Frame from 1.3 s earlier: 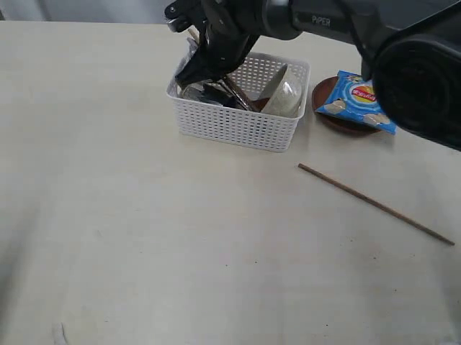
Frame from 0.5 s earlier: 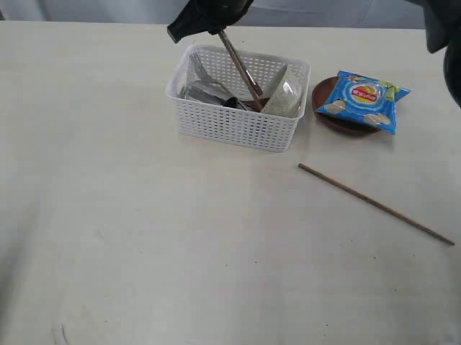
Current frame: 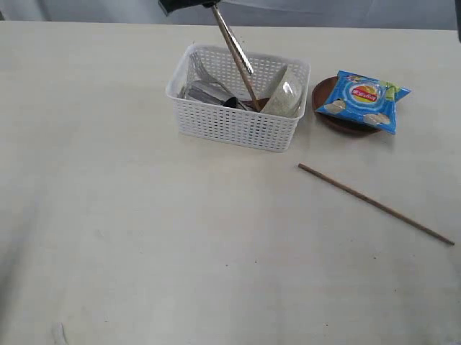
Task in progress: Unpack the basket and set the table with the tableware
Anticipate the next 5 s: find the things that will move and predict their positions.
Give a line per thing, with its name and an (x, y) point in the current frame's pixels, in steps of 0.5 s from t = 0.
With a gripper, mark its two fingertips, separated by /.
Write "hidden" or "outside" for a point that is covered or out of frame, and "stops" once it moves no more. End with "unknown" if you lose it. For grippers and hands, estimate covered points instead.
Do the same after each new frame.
steel table knife: (222, 25) (235, 29) (248, 33) (261, 37) (197, 201) (185, 220) (175, 235) (177, 233) stops
wooden chopstick: (236, 58) (230, 63) (224, 67) (219, 72) hidden hidden (219, 72) (219, 72) (219, 72) (220, 70) (220, 68)
pale ceramic bowl: (280, 96) (280, 96) (280, 96) (280, 96) (280, 96) (280, 96) (280, 96) (280, 96) (280, 96) (275, 98) (270, 102)
brown wooden spoon: (241, 103) (241, 103) (241, 103) (241, 103) hidden hidden hidden hidden (241, 103) (236, 102) (230, 102)
robot's right gripper: outside outside outside outside (180, 154)/(196, 151) (169, 201)/(183, 200) (165, 203)/(179, 203) (156, 191)/(188, 191) (183, 57)/(215, 56) (200, 72)/(225, 63) (209, 78)/(227, 71)

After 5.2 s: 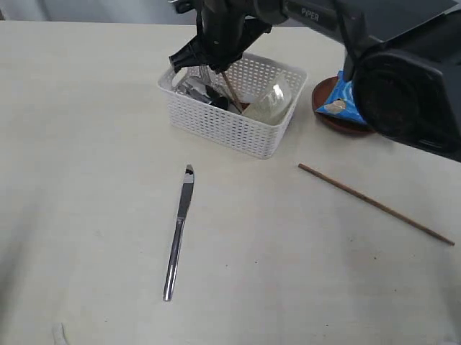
wooden chopstick: (220, 68) (283, 90) (346, 112) (385, 131) (391, 146) (397, 160) (399, 165) stops
pale ceramic bowl: (268, 103) (267, 104) (266, 104) (265, 105) (265, 105) (265, 105) (265, 105) (264, 105) (258, 102) (257, 97) (257, 97)
robot's right gripper: (217, 71)/(221, 70) (218, 22)/(223, 20) outside (374, 175)/(377, 171) (376, 184)/(378, 179) (319, 99)/(344, 84) (189, 56)/(218, 63) (187, 98)/(222, 107) (181, 90)/(214, 103) (201, 65)/(236, 69) (204, 67)/(229, 52)

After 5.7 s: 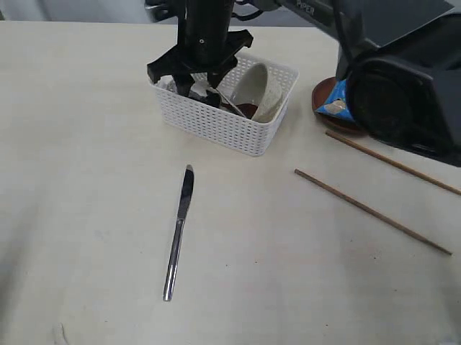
white plastic basket: (224, 98) (222, 98) (220, 98) (221, 98) (222, 99) (223, 99) (223, 99) (223, 99) (212, 96) (182, 87) (152, 78)
steel cup: (195, 93) (196, 96) (197, 98) (199, 80) (201, 57) (203, 34) (273, 20) (335, 63) (310, 98) (264, 100) (235, 105)
pale ceramic bowl: (257, 97) (255, 97) (253, 96) (253, 97) (255, 98) (256, 99) (256, 99) (256, 99) (246, 96) (217, 88) (185, 84)
steel fork: (220, 92) (220, 95) (220, 97) (220, 97) (219, 95) (218, 94) (218, 94) (218, 94) (210, 92) (185, 85) (158, 77)
brown wooden spoon: (225, 104) (225, 104) (224, 104) (224, 104) (224, 103) (225, 103) (225, 103) (225, 103) (213, 101) (183, 95) (155, 86)
robot's right gripper: (180, 97)/(210, 85) (182, 92)/(213, 82) (182, 113)/(216, 95) (184, 111)/(216, 91) (183, 68)/(217, 46) (180, 24)/(219, 3) (253, 1)/outside (322, 66)/(369, 51) (290, 98)/(332, 87) (237, 90)/(275, 80) (222, 100)/(259, 86)

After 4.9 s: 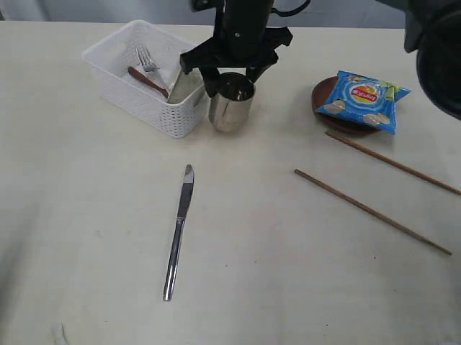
steel cup: (231, 102) (249, 115) (230, 116) (221, 86) (227, 93) (237, 119) (234, 124) (228, 123) stops
robot's right gripper: (210, 93)/(248, 81) (225, 111)/(261, 93) (206, 113)/(242, 95) (182, 43)/(224, 28) (215, 105)/(253, 88) (213, 121)/(250, 104) (213, 122)/(250, 104) (201, 113)/(256, 90) (137, 66)/(201, 41) (141, 59)/(207, 46) (142, 64)/(203, 58)

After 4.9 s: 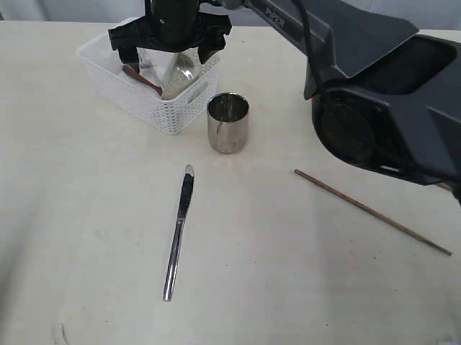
white plastic basket: (148, 75) (148, 75) (148, 75) (145, 77) (134, 77) stops
pale ceramic bowl: (179, 78) (179, 78) (180, 78) (170, 79) (152, 68) (150, 47) (167, 61) (213, 129) (260, 196) (289, 232) (302, 237)
steel fork: (153, 74) (153, 74) (153, 74) (142, 79) (119, 80) (129, 82) (135, 83) stops
brown wooden spoon: (150, 84) (150, 84) (148, 84) (144, 96) (130, 83) hidden hidden hidden hidden hidden hidden
robot's right gripper: (138, 68)/(199, 59) (164, 60)/(199, 57) (174, 59)/(191, 58) (184, 60)/(186, 60) (173, 44)/(175, 44) (176, 23)/(178, 23) outside (290, 44)/(293, 44) (330, 165)/(332, 166) (327, 208)/(329, 209) (311, 197)/(346, 198)

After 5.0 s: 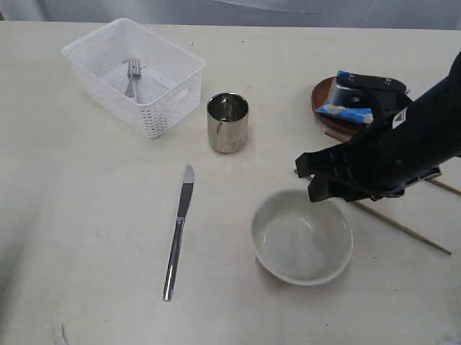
robot's right gripper: (311, 197)/(346, 198) (353, 188)/(356, 187) (459, 41)/(459, 41) outside outside outside outside outside stops

